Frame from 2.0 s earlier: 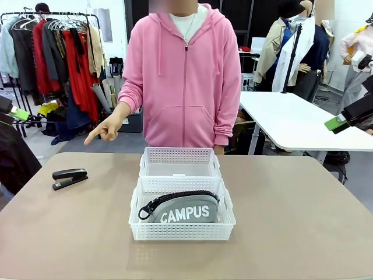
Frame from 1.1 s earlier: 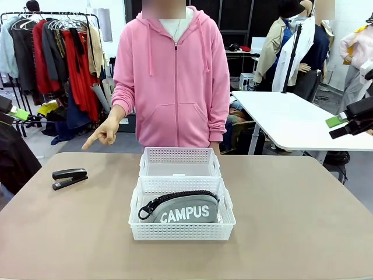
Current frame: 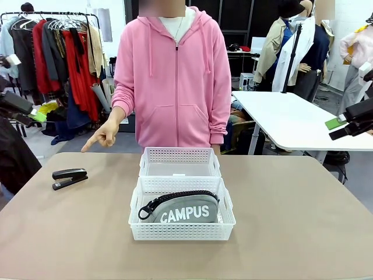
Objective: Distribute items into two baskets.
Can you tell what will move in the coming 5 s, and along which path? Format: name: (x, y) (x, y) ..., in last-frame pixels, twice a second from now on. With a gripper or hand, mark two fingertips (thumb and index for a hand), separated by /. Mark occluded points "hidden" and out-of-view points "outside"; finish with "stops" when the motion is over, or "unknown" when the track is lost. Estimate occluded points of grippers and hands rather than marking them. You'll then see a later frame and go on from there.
hand on the left: (108, 143)/(82, 151) (111, 143)/(85, 150) (114, 142)/(88, 148) (117, 141)/(92, 146) (119, 140)/(94, 145) (120, 140)/(97, 146) (122, 140)/(98, 145) (123, 140)/(99, 145) (123, 140)/(101, 146) (131, 140)/(113, 145) (156, 143)/(155, 147)
hand on the right: (212, 159)/(214, 166) (214, 159)/(216, 167) (217, 159)/(220, 167) (221, 158)/(224, 167) stops
robot's left gripper: (44, 120)/(30, 122) (59, 126)/(46, 123) (62, 138)/(50, 131) (66, 146)/(57, 138) (71, 154)/(63, 146) (71, 166)/(64, 158) (71, 175)/(64, 167) (74, 180)/(67, 172) (74, 181)/(68, 173) (74, 182)/(70, 176) (72, 180)/(70, 177)

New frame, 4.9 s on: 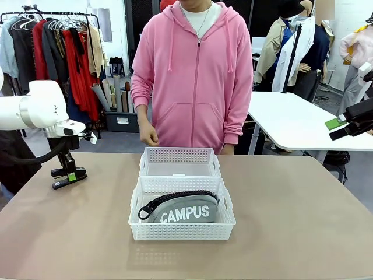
black stapler: (69, 177) (69, 171) (68, 165) (60, 144) (47, 131) (47, 132) (46, 131) (46, 131) (46, 131) (46, 131) (62, 127)
hand on the left: (157, 142)/(156, 146) (153, 147)/(151, 153) (148, 153)/(146, 160) (148, 154)/(146, 162) (149, 155)/(146, 162) (149, 155)/(146, 162) (159, 145)/(155, 154) (184, 120)/(178, 133) (186, 125)/(178, 143) (183, 127)/(174, 145) (181, 128)/(173, 146)
hand on the right: (221, 158)/(224, 167) (221, 157)/(224, 166) (222, 156)/(225, 165) (222, 156)/(225, 165) (222, 156)/(224, 165) (221, 156)/(224, 165) (221, 156)/(224, 165) (219, 156)/(222, 165) (217, 156)/(220, 165) (214, 154)/(217, 163) (213, 155)/(216, 164)
robot's left gripper: (72, 180)/(70, 177) (72, 180)/(70, 177) (72, 171)/(70, 169) (63, 146)/(61, 143) (49, 133)/(50, 129) (53, 136)/(53, 132) (52, 135)/(53, 131) (52, 135)/(53, 131) (52, 135)/(53, 131) (52, 135)/(53, 131) (61, 133)/(62, 129)

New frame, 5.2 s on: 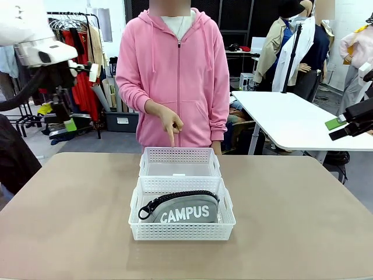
black stapler: (69, 125) (97, 122) (124, 120) (147, 120) (166, 127) (174, 136) (178, 144) (178, 154) (176, 161) (176, 165) (175, 170)
hand on the left: (181, 129)/(173, 146) (184, 129)/(175, 146) (187, 129)/(178, 146) (190, 129)/(181, 146) (193, 129)/(184, 146) (194, 129)/(185, 146) (194, 129)/(186, 146) (194, 130)/(187, 147) (188, 134)/(182, 150) (175, 141)/(170, 153) (162, 149)/(159, 156)
hand on the right: (213, 156)/(216, 164) (215, 156)/(218, 165) (218, 156)/(220, 165) (220, 157)/(223, 165) stops
robot's left gripper: (73, 130)/(74, 126) (99, 126)/(99, 121) (129, 126)/(129, 121) (150, 124)/(151, 120) (167, 134)/(168, 129) (176, 143)/(176, 138) (180, 150)/(180, 146) (180, 160)/(179, 155) (178, 167)/(178, 163) (177, 173)/(177, 168) (177, 176)/(177, 172)

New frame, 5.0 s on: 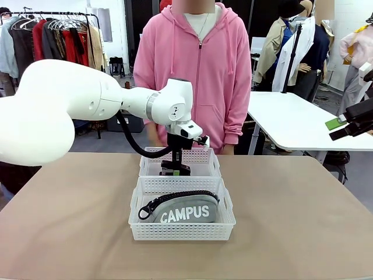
hand on the left: (162, 149)/(159, 156) (154, 153)/(151, 161) (154, 155)/(152, 163) stops
robot's left gripper: (177, 176)/(177, 172) (177, 175)/(177, 170) (176, 174)/(177, 163) (173, 163)/(173, 150) (172, 163)/(173, 151) (172, 163)/(173, 151) (172, 163)/(173, 151) (159, 152)/(158, 141) (124, 129)/(120, 122) (91, 118)/(86, 116) (71, 108)/(70, 111)

